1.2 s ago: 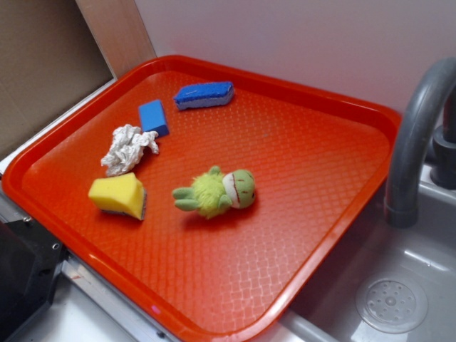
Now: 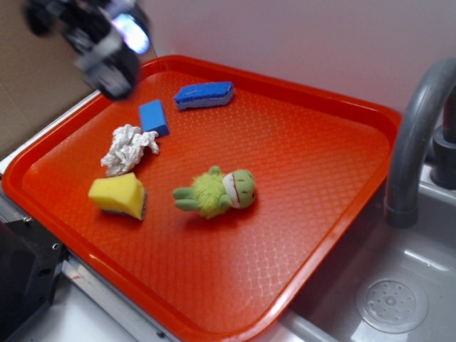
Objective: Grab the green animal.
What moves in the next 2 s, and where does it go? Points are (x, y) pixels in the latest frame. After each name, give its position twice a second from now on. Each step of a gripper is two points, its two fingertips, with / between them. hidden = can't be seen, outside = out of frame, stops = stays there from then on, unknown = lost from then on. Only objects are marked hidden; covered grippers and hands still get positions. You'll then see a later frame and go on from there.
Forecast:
green plush animal: (215, 192) (215, 192) (216, 194) (222, 194) (204, 170)
robot's right gripper: (150, 49)/(142, 81) (200, 112)/(200, 155) (215, 166)/(218, 212) (229, 190)/(232, 235) (214, 187)/(217, 218)

